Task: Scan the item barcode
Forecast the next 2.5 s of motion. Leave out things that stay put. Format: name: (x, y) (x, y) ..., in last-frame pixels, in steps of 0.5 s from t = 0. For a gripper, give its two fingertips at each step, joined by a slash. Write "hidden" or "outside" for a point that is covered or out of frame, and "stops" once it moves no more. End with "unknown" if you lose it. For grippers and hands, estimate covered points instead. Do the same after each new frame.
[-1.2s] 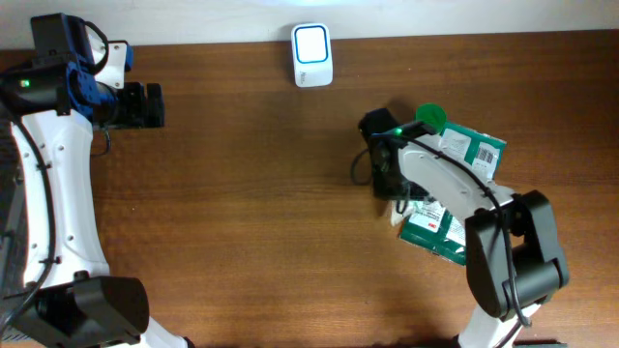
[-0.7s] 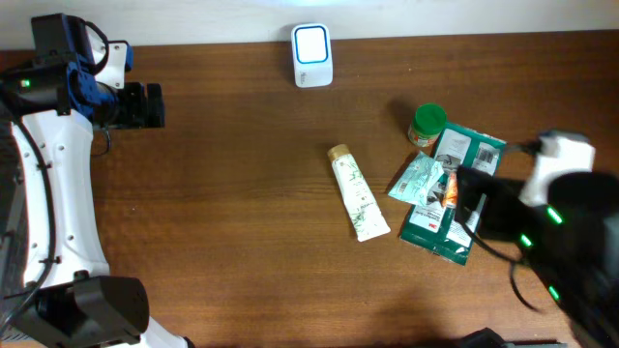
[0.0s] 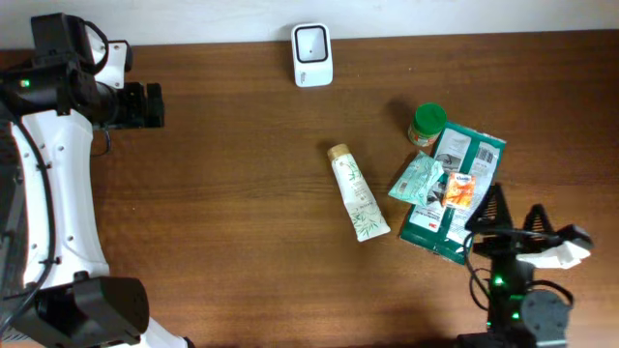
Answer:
robot's left gripper: (106, 111)/(161, 107) (106, 111)/(161, 107) (99, 124)/(155, 116) (121, 204)/(180, 201) (139, 219)/(195, 221) (139, 219)/(195, 221)
robot's right gripper: (499, 183)/(538, 202) (470, 200)/(510, 217) stops

